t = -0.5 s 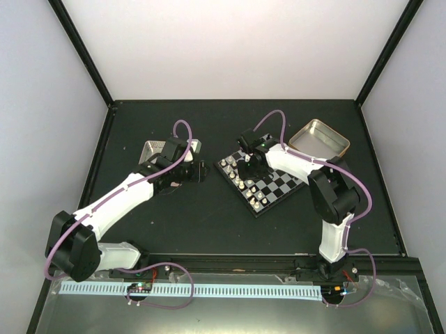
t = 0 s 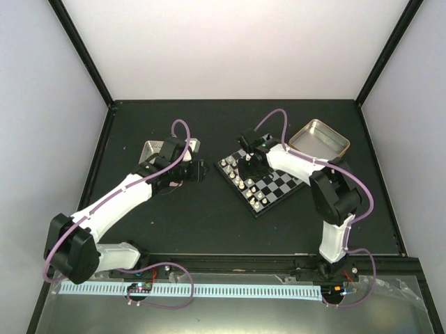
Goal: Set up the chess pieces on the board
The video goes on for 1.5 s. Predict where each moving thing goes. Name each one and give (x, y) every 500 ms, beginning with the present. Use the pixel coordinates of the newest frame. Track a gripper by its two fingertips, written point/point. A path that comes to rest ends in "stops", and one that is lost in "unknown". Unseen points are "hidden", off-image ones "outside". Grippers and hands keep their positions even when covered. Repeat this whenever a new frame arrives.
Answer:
left gripper: (209, 168)/(206, 173) (179, 166)/(187, 172) (145, 165)/(166, 173) (123, 164)/(153, 173)
right gripper: (240, 171)/(244, 179) (273, 162)/(277, 167) (311, 153)/(314, 154) (339, 148)/(341, 148)

